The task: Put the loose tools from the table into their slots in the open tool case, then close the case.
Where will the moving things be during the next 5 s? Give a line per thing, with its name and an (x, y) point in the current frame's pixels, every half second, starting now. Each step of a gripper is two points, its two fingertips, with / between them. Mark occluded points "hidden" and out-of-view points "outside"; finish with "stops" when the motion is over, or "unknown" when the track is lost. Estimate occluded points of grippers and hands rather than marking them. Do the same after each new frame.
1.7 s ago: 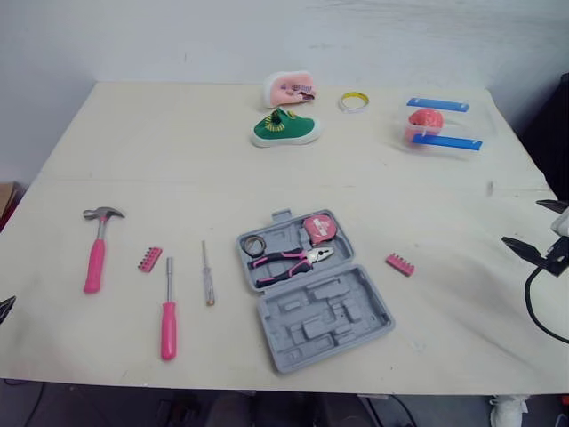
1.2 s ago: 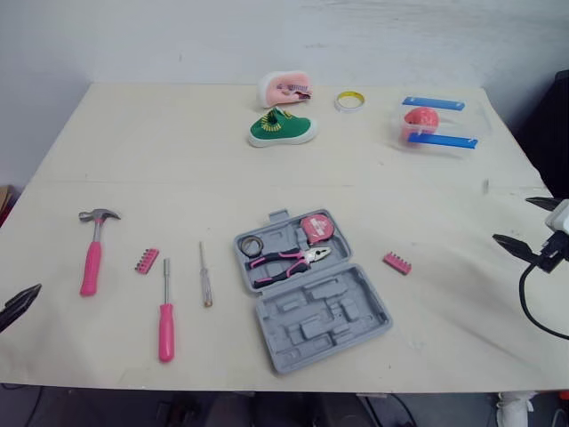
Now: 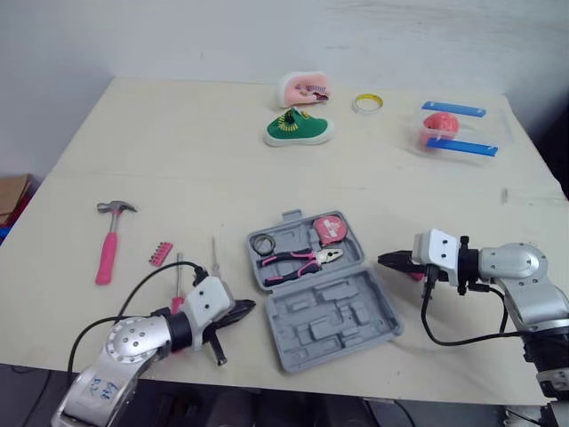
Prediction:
grey tool case: (323, 291) (323, 285) (322, 280) (316, 277) (312, 275) (312, 275) (303, 274) (307, 274) (311, 275) (315, 275) (317, 277)
pink-handled hammer: (111, 241) (113, 240) (114, 239) (112, 240) (110, 241) (110, 241) (98, 248) (103, 246) (108, 243) (114, 240) (119, 239)
pink bit holder: (161, 254) (163, 253) (164, 252) (161, 253) (160, 254) (160, 254) (150, 259) (155, 257) (159, 255) (164, 254) (167, 254)
left gripper: (253, 302)/(256, 304) (264, 282)/(266, 284) (269, 265)/(271, 268) (256, 263)/(258, 266) (248, 262)/(251, 265) outside outside outside outside (204, 281)/(243, 278) (211, 271)/(219, 272)
right gripper: (378, 257)/(377, 261) (372, 264)/(372, 267) (367, 269)/(368, 272) (365, 267)/(365, 270) (419, 261)/(408, 273) (556, 250)/(520, 283) (535, 238)/(501, 273) (492, 231)/(464, 272) (448, 225)/(426, 270) (405, 219)/(389, 269) (393, 235)/(385, 291)

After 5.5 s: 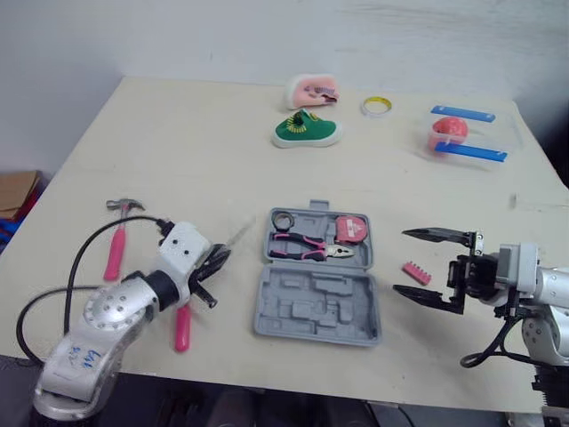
clear tester screwdriver: (228, 246) (304, 273) (312, 272) (311, 273) stops
left gripper: (223, 245)/(231, 251) (288, 267)/(290, 278) (303, 269)/(305, 274) (304, 270)/(306, 276) (304, 271)/(306, 277) (307, 274)/(309, 280) (323, 249)/(324, 261) (322, 253)/(321, 262) (315, 266)/(313, 270) (315, 273)/(313, 277) (317, 276)/(315, 280)
right gripper: (401, 232)/(392, 286) (415, 234)/(402, 285) (413, 248)/(398, 298) stops

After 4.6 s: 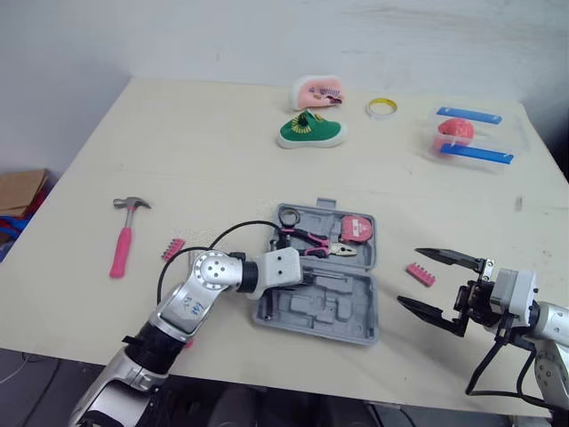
pink-handled hammer: (125, 236) (128, 236) (126, 237) (126, 239) (127, 241) (121, 241) (117, 242) (114, 243) (115, 242) (118, 240) (123, 230)
pink bit holder: (173, 250) (176, 250) (174, 251) (174, 253) (174, 254) (169, 255) (166, 255) (163, 256) (165, 255) (167, 254) (170, 252)
left gripper: (316, 275)/(314, 279) (317, 276)/(316, 280) (317, 273)/(316, 277) (317, 274)/(315, 278) (294, 268)/(294, 274) (204, 234)/(211, 246) outside (28, 271)/(37, 276) (52, 234)/(96, 241) (96, 244)/(131, 250) (113, 238)/(130, 239)
right gripper: (414, 250)/(397, 298) (414, 250)/(397, 298) (414, 251)/(397, 298) (415, 251)/(398, 298) (428, 253)/(410, 300) (492, 262)/(467, 304) (561, 274)/(525, 309) (528, 256)/(497, 297) (426, 221)/(405, 274) (397, 218)/(382, 277) (395, 220)/(380, 278)

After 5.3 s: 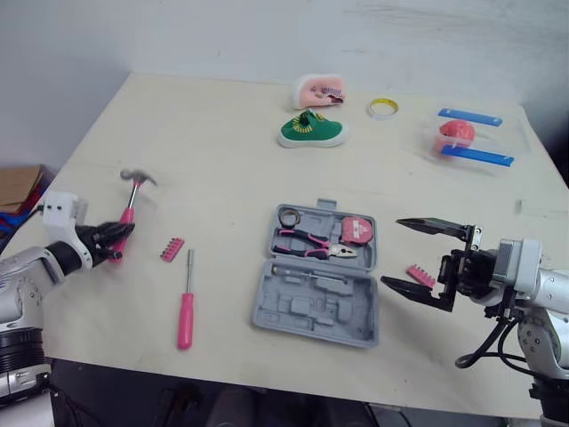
pink-handled hammer: (130, 213) (244, 229) (317, 291) stops
left gripper: (120, 223)/(135, 225) (233, 227)/(237, 245) (300, 280)/(299, 299) (304, 285)/(305, 298) (304, 279)/(305, 297) (315, 265)/(318, 299) (328, 267)/(329, 287) (326, 282)/(325, 291) (328, 290)/(326, 295) (329, 291)/(328, 296) (284, 269)/(289, 283)
right gripper: (396, 221)/(380, 278) (413, 244)/(402, 300) (445, 274)/(429, 326) (440, 276)/(421, 326) (432, 276)/(414, 328) (431, 275)/(412, 325) (426, 273)/(408, 323) (427, 272)/(409, 322) (428, 273)/(408, 322) (428, 274)/(408, 324) (450, 271)/(429, 319)

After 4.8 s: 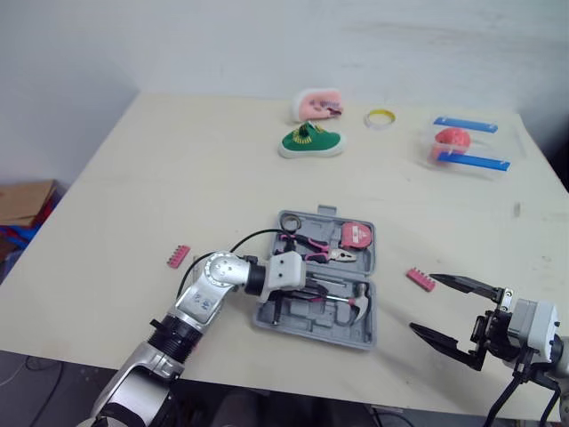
pink bit holder: (179, 256) (174, 254) (168, 254) (167, 255) (168, 254) (166, 254) (168, 255) (178, 257) (222, 261) (258, 294) (264, 302)
left gripper: (328, 290)/(326, 294) (219, 237)/(232, 266) (83, 245)/(116, 273) (51, 265)/(91, 284) (121, 255)/(156, 272) (152, 250)/(185, 264) (163, 251)/(183, 263) (176, 252)/(186, 261) (224, 253)/(227, 271) (259, 284)/(259, 302) (262, 296)/(262, 310)
right gripper: (429, 275)/(409, 325) (482, 266)/(458, 311) (543, 269)/(511, 308) (540, 263)/(506, 300) (455, 228)/(429, 273) (408, 236)/(389, 288) (410, 239)/(389, 290) (413, 246)/(395, 297) (417, 254)/(401, 307) (415, 263)/(398, 316) (413, 266)/(396, 319)

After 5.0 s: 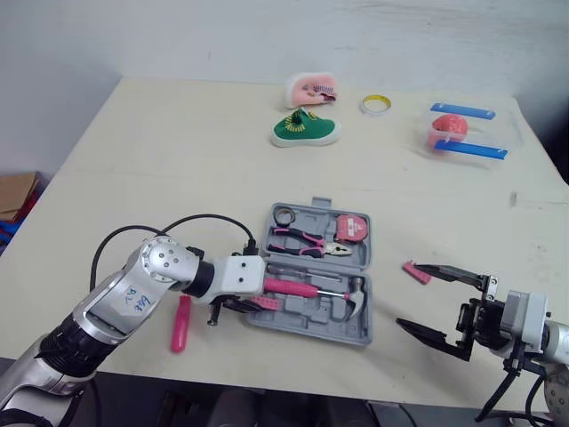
pink bit holder: (264, 302) (276, 298) (277, 298) (277, 298) (277, 298) (276, 298) (276, 299) stops
left gripper: (262, 296)/(262, 310) (274, 293)/(275, 305) (275, 293)/(274, 302) (276, 294)/(274, 298) (275, 291)/(273, 296) (278, 287)/(276, 292) (217, 275)/(227, 282) (52, 254)/(90, 270) (126, 247)/(153, 276) (200, 240)/(216, 283) (260, 234)/(267, 288)
right gripper: (413, 266)/(396, 319) (410, 266)/(393, 320) (408, 269)/(392, 323) (405, 271)/(391, 326) (408, 271)/(392, 324) (411, 270)/(394, 322) (458, 271)/(441, 319) (567, 278)/(552, 316) (518, 274)/(500, 309) (467, 271)/(448, 302) (427, 268)/(406, 296)

